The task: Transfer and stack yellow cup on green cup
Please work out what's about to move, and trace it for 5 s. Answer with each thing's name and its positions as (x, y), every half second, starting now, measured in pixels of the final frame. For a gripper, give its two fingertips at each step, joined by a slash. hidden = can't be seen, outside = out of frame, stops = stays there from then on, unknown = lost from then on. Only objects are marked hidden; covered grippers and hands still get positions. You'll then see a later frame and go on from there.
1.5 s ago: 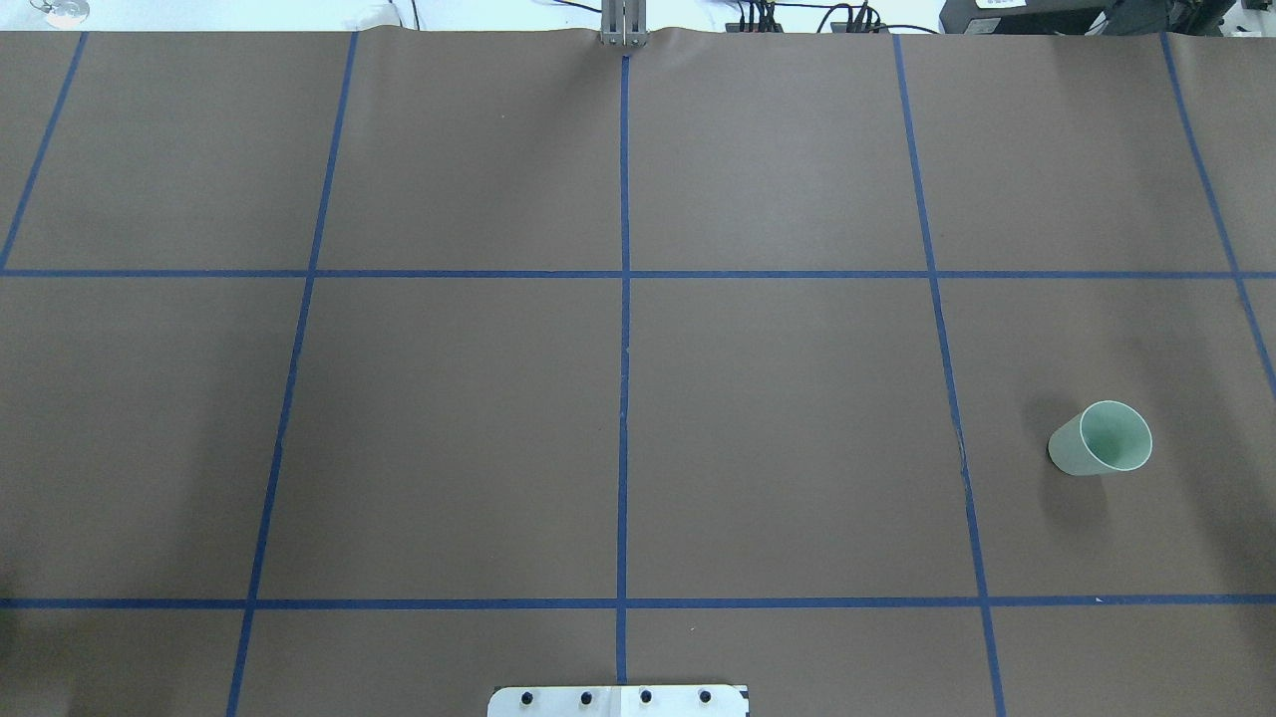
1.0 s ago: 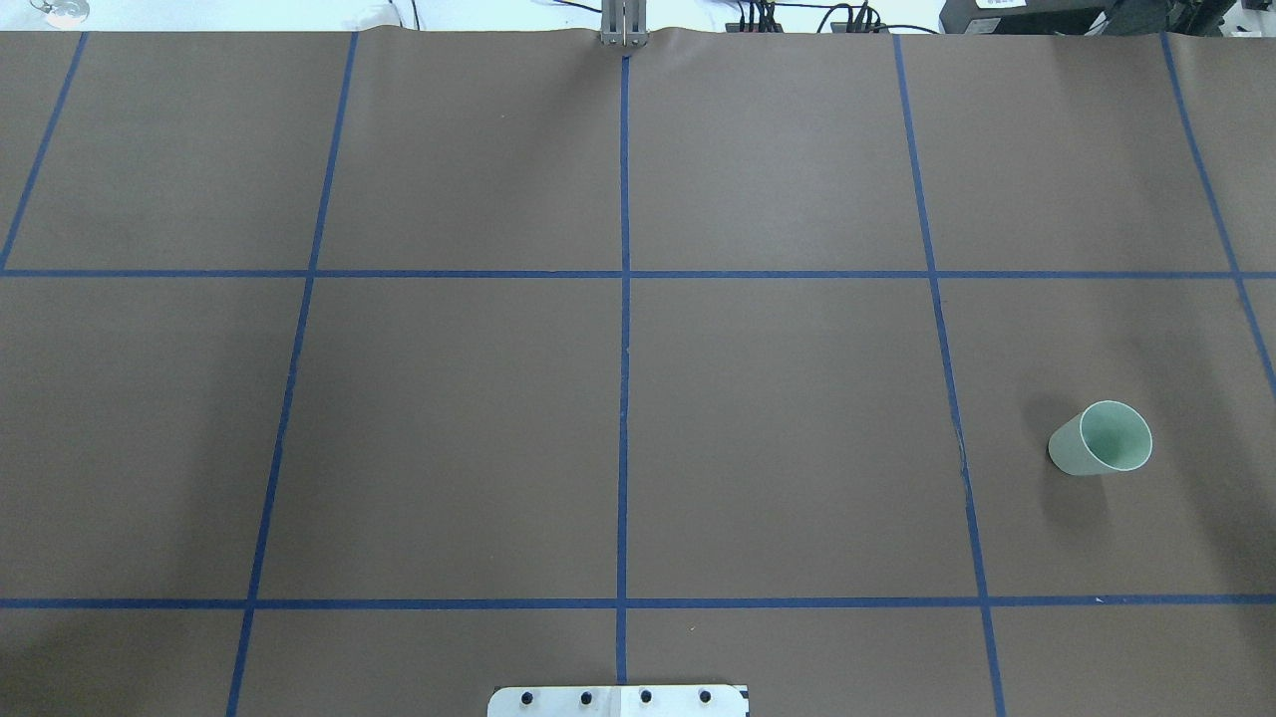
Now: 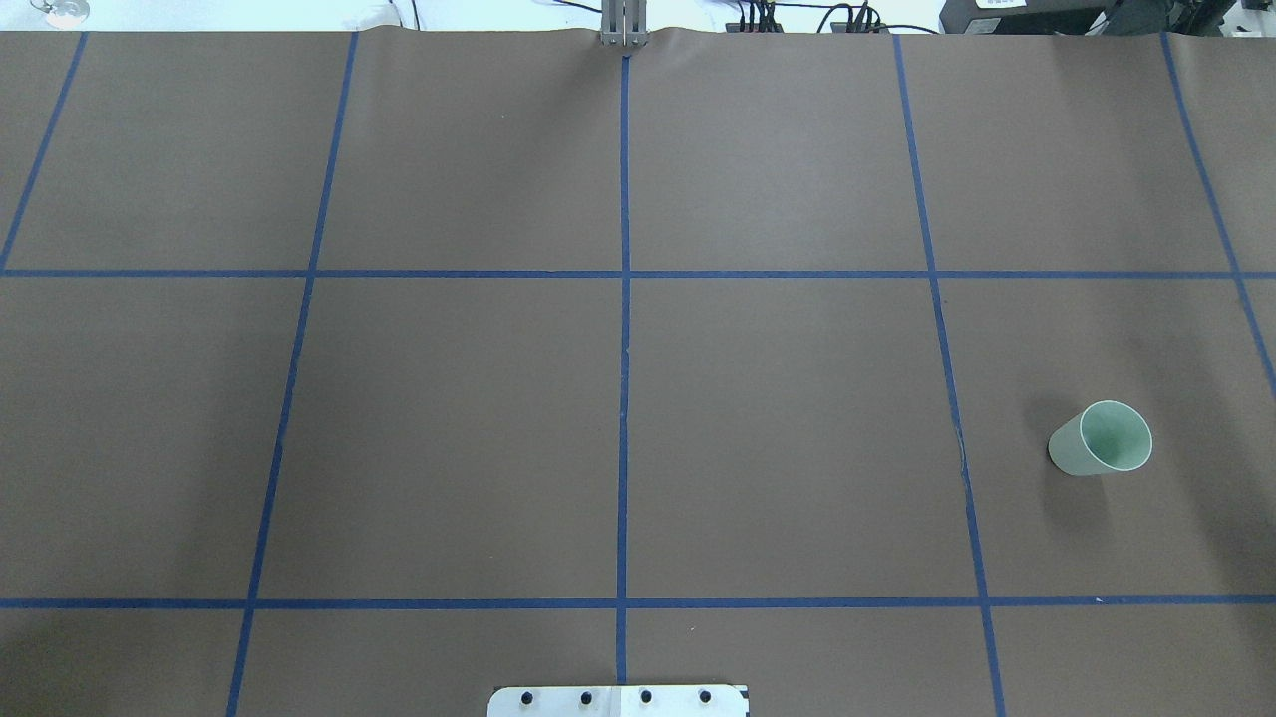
yellow cup: hidden hidden hidden hidden hidden hidden hidden hidden hidden (201, 264) (353, 253)
robot's left gripper: outside outside outside outside outside outside outside outside/(27, 488) (56, 403)/(115, 357) (187, 288)/(248, 255) (345, 246)/(403, 236)

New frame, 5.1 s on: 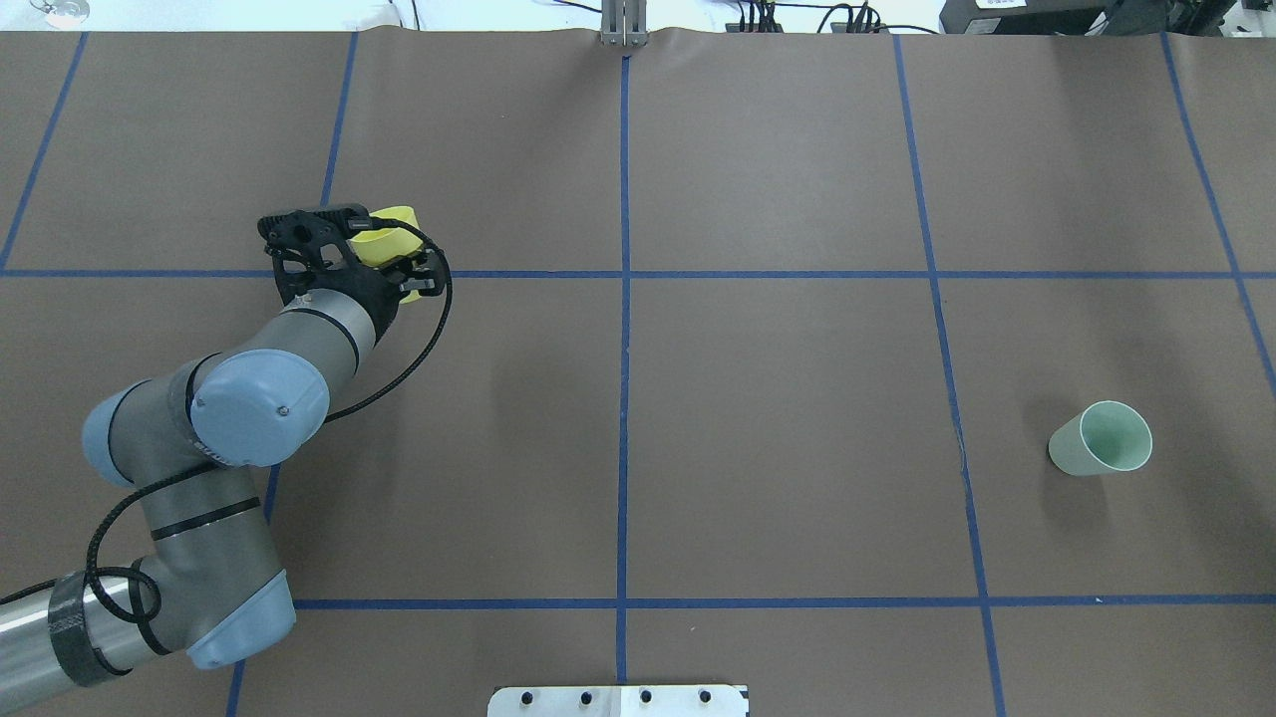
yellow cup: (391, 253) (468, 275) (515, 298) (552, 321) (594, 341) (644, 359) (684, 369) (710, 362) (715, 355) stops
robot's left gripper: (374, 251)/(430, 246) (459, 271)/(510, 285) (503, 291)/(550, 313) (539, 312)/(583, 340) (587, 338)/(630, 368) (636, 353)/(677, 387) (676, 367)/(715, 404) (709, 354)/(749, 394) (709, 346)/(748, 387) stops
robot's right gripper: outside outside (1211, 190)/outside (989, 192)/(1055, 192) (852, 240)/(919, 239) (762, 283)/(831, 281) (712, 287)/(785, 290) (703, 302)/(775, 306) (717, 322)/(785, 328) (725, 343)/(778, 347) (738, 350)/(769, 352)

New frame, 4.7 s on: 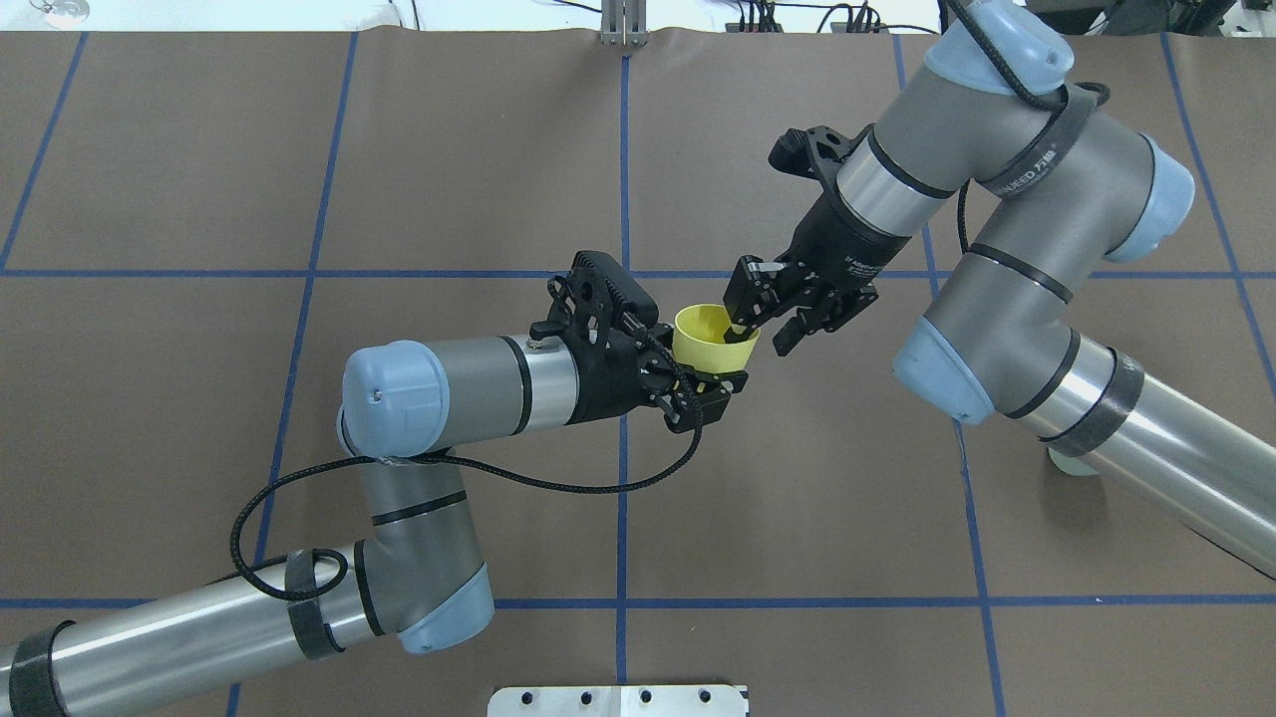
yellow cup: (712, 347) (714, 351) (716, 355) (718, 359) (720, 361) (722, 361) (722, 361) (722, 361) (725, 362) (757, 332) (803, 289)
robot's right gripper: (730, 346)/(776, 349) (739, 351)/(768, 353) (738, 350)/(766, 352) (739, 351)/(763, 352) (742, 352)/(762, 353) (745, 352)/(760, 353) (749, 351)/(758, 351) (751, 350)/(755, 350) (755, 350)/(758, 351) (766, 343)/(770, 344) (837, 270)/(840, 270)

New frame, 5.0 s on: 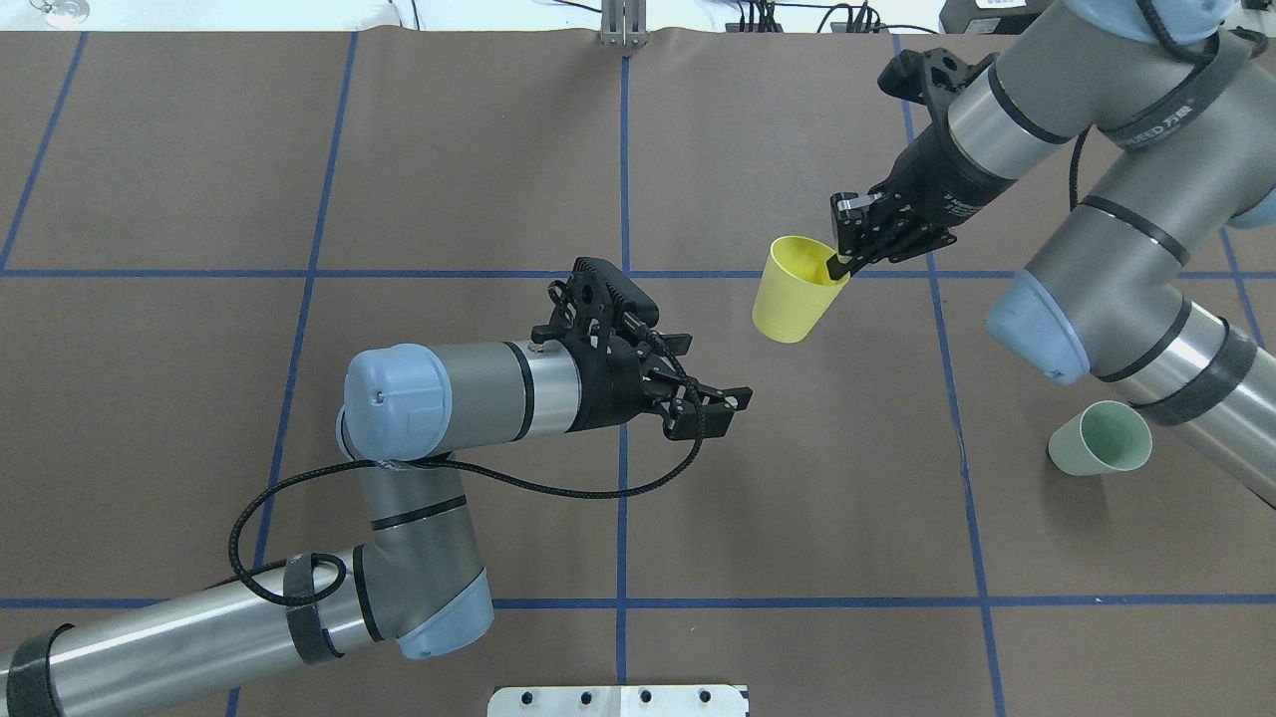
yellow cup: (801, 289) (894, 289) (987, 289) (1079, 304) (1142, 359) (1149, 383) (1146, 395) (1142, 403) (1139, 406) (1136, 409) (1128, 416)
robot's left gripper: (695, 345)/(750, 396) (643, 297)/(703, 339) (523, 200)/(587, 230) (375, 127)/(439, 156) (266, 90)/(328, 128) (253, 89)/(314, 128) stops
robot's right gripper: (835, 271)/(838, 272) (932, 215)/(935, 216) (1025, 234)/(1028, 234) (1116, 289)/(1119, 289) (1184, 349)/(1187, 348) (1186, 370)/(1189, 369) (1181, 381)/(1183, 380) (1177, 387)/(1180, 387) (1174, 387)/(1176, 386) (1173, 391)/(1176, 391) (1155, 400)/(1170, 397)

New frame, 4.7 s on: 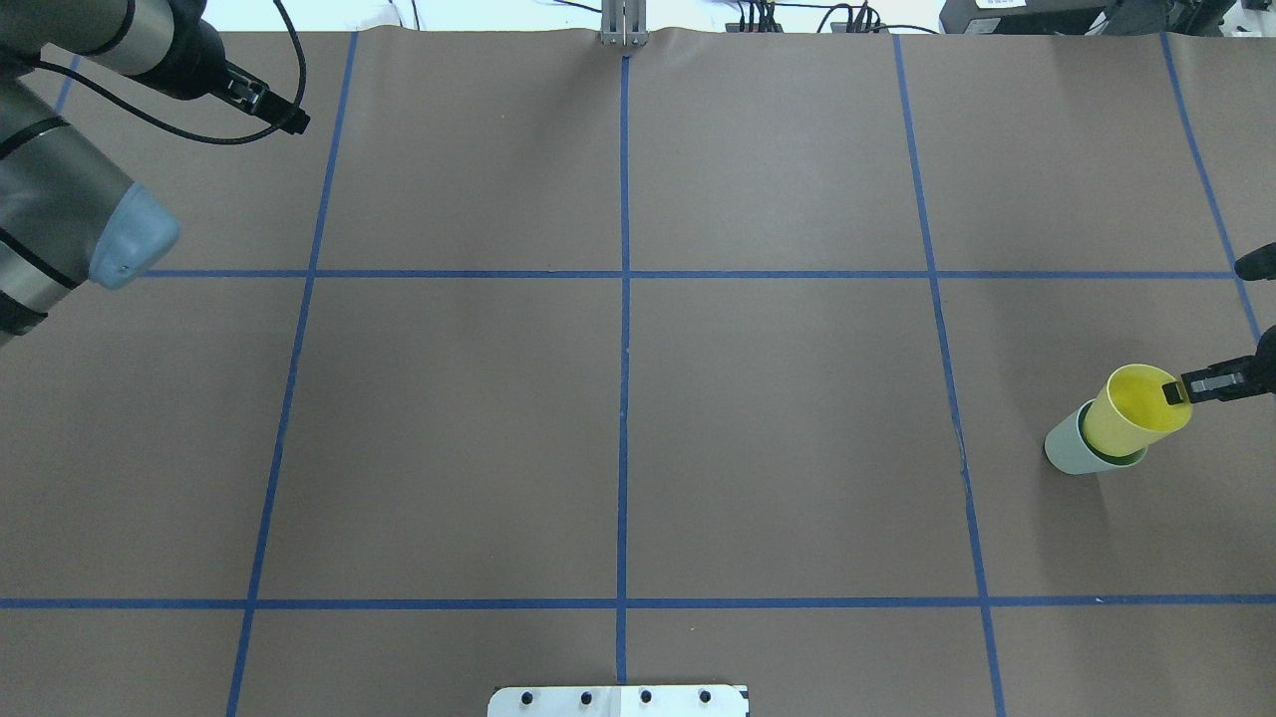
yellow cup: (1134, 410) (1123, 420) (1111, 430) stops
robot's left gripper: (246, 89)/(308, 128) (242, 87)/(304, 126) (165, 60)/(225, 96) outside outside outside outside outside outside outside outside
robot's right gripper: (1168, 395)/(1172, 394) (1142, 404)/(1181, 396) (1143, 417)/(1217, 403) (1179, 395)/(1253, 390) (1247, 357)/outside outside outside outside outside outside outside

